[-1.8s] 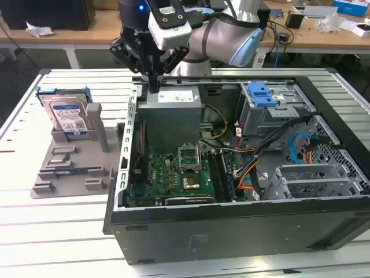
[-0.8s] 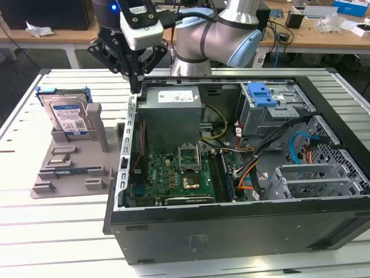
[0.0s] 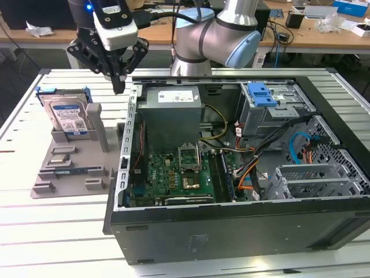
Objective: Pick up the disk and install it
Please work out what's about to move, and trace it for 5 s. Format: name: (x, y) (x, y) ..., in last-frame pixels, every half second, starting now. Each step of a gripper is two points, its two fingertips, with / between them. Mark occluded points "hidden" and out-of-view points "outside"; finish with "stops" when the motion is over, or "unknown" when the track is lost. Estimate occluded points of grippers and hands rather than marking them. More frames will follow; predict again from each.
gripper: (127, 92)/(126, 92) (116, 93)/(116, 93) (108, 93)/(108, 93) (101, 93)/(101, 93) (94, 93)/(94, 93) (87, 93)/(86, 93) (79, 91)/(78, 91) (69, 89)/(69, 89) (63, 89)/(62, 89) (56, 87)/(55, 87) (48, 83)/(48, 83)

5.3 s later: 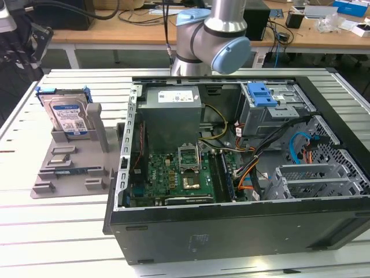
gripper: (41, 80)/(41, 80) (36, 77)/(35, 77) (33, 76)/(33, 75) stops

